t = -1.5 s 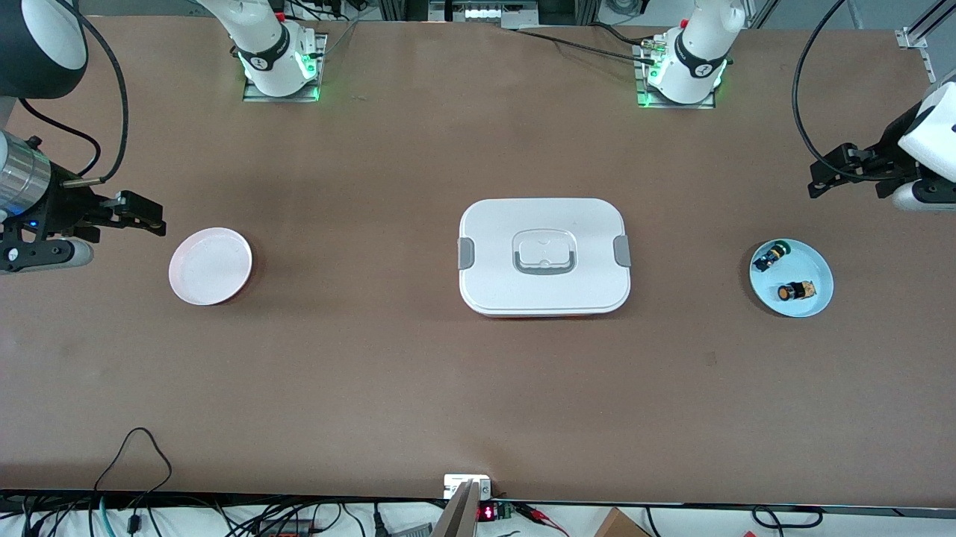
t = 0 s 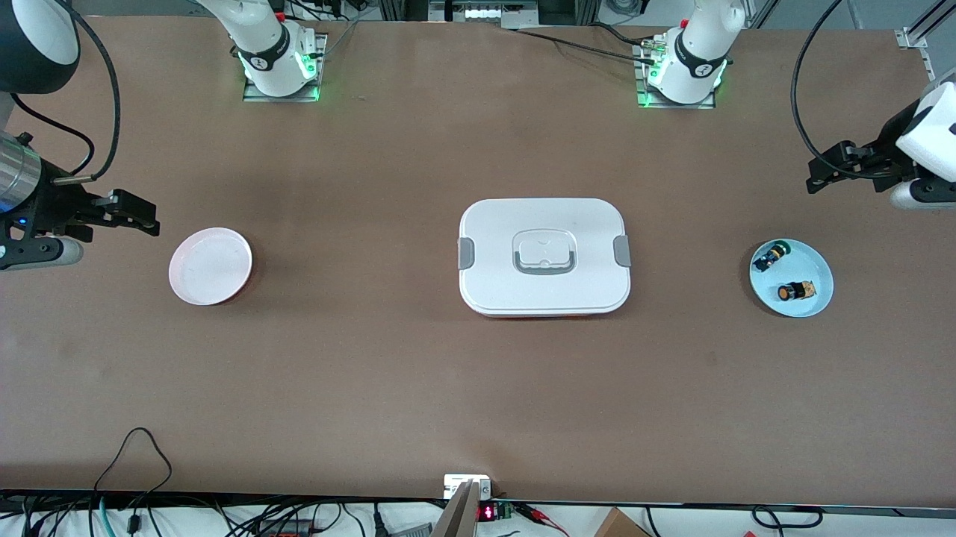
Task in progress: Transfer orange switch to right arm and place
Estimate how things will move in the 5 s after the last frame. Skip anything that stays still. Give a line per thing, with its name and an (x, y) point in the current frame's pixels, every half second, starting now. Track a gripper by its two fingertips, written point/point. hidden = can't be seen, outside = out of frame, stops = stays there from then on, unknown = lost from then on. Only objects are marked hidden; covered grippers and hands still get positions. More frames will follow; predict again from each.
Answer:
orange and black switch: (796, 291) (796, 291) (796, 291) (796, 291) (796, 291) (796, 291) (796, 291) (796, 289) (794, 286) (786, 277) (735, 261)
robot's left gripper: (811, 188)/(873, 187) (806, 186)/(866, 185) (809, 211)/(862, 207) (826, 274)/(872, 266) (811, 297)/(852, 294) (794, 296)/(833, 294) (783, 296)/(820, 293) (779, 297)/(815, 294) (778, 291)/(805, 289) (785, 275)/(814, 276) (720, 255)/(744, 262)
robot's right gripper: (89, 236)/(151, 230) (73, 228)/(136, 223) (76, 227)/(139, 223) (88, 233)/(149, 228) (90, 233)/(151, 228) (91, 231)/(151, 228) (88, 230)/(149, 228) (87, 230)/(147, 229) (103, 239)/(161, 237) (138, 244)/(195, 239) (194, 243)/(245, 234)

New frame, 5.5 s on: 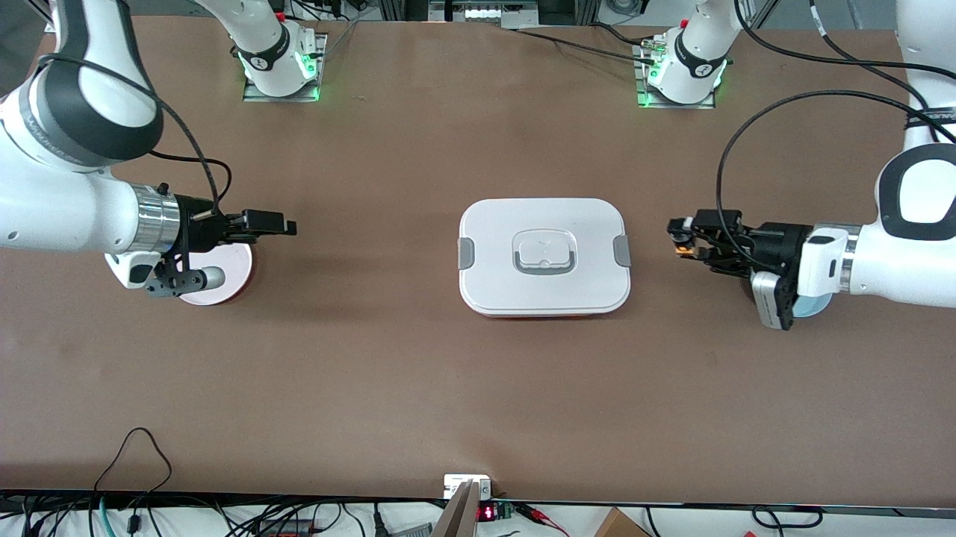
orange and black switch: (686, 242) (646, 228) (560, 222) (480, 205) (461, 187) (456, 181) (449, 175) (442, 169) (435, 163) stops
robot's left gripper: (667, 225)/(677, 249) (640, 192)/(632, 234) (545, 189)/(544, 241) (461, 180)/(471, 231) (440, 161)/(451, 211) (438, 158)/(449, 208) (437, 156)/(447, 206) (435, 154)/(445, 204) (418, 136)/(427, 186) stops
robot's right gripper: (254, 237)/(291, 229) (312, 217)/(329, 214) (356, 201)/(359, 213) (406, 186)/(406, 201) (415, 180)/(411, 199) (426, 168)/(426, 186) (435, 160)/(435, 177) (436, 160)/(433, 177) (440, 161)/(438, 178) (441, 161)/(438, 178) (441, 152)/(440, 172)

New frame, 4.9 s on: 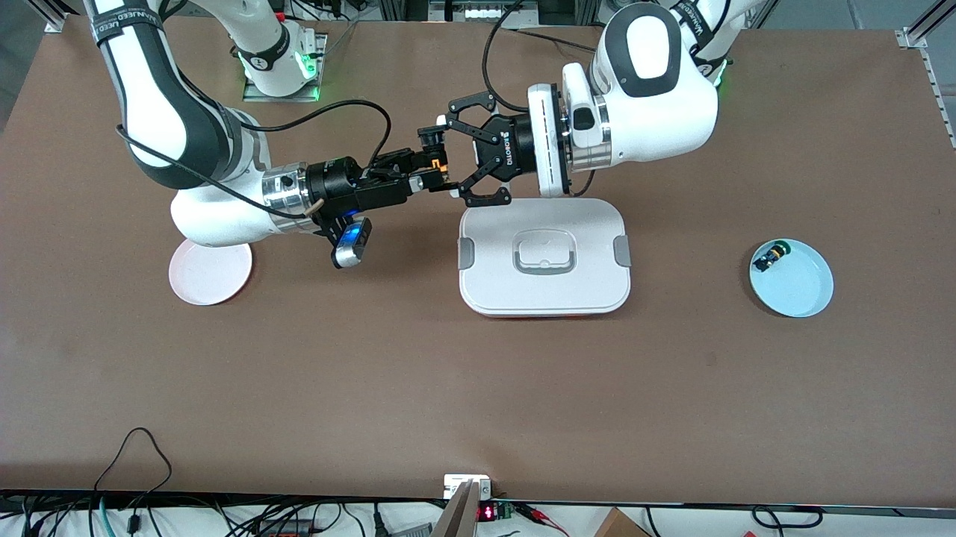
orange and black switch: (435, 163) (435, 163) (435, 163) (432, 164) (429, 166) (419, 169) (391, 172) (361, 177) (321, 186) (278, 210) (237, 235)
robot's left gripper: (418, 136)/(428, 186) (418, 136)/(428, 186) (418, 136)/(427, 186) (418, 133)/(429, 188) (424, 129)/(437, 196) (441, 134)/(451, 202) (467, 129)/(470, 200) (541, 128)/(534, 197) (621, 112)/(614, 173) (690, 123)/(708, 170) (746, 147)/(788, 182)
robot's right gripper: (441, 154)/(439, 174) (440, 151)/(439, 171) (441, 152)/(441, 162) (441, 152)/(440, 162) (439, 153)/(438, 163) (426, 157)/(424, 167) (391, 168)/(389, 177) (365, 167)/(370, 169) (321, 184)/(329, 177) (274, 206)/(285, 192) (225, 244)/(235, 225)

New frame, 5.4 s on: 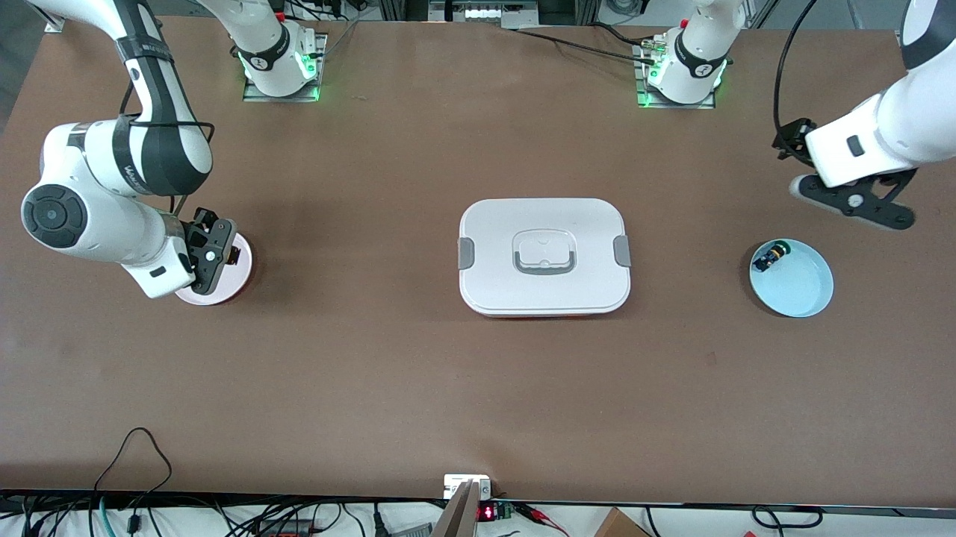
robot's left gripper: (784, 153)/(844, 175) (824, 175)/(892, 177) (812, 178)/(875, 178) (800, 187)/(860, 188) (804, 188)/(865, 188) stops
robot's right gripper: (213, 264)/(221, 245) (212, 271)/(218, 253) (214, 269)/(218, 251) (205, 269)/(209, 252) (203, 278)/(207, 261) (209, 274)/(213, 257) (196, 285)/(206, 252) (193, 285)/(215, 247) (215, 253)/(251, 224) (202, 228)/(247, 205) (146, 244)/(197, 227)

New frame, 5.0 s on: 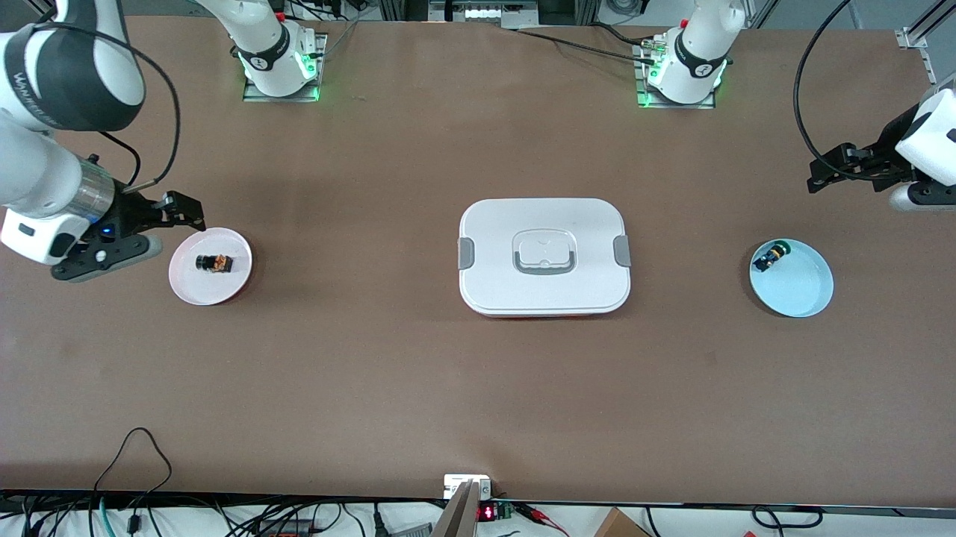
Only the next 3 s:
robot's right gripper: (146, 244)/(197, 227) (123, 221)/(175, 217) (113, 211)/(165, 211) (101, 212)/(155, 210) (81, 200)/(139, 197) (84, 190)/(142, 188) (82, 190)/(141, 187)

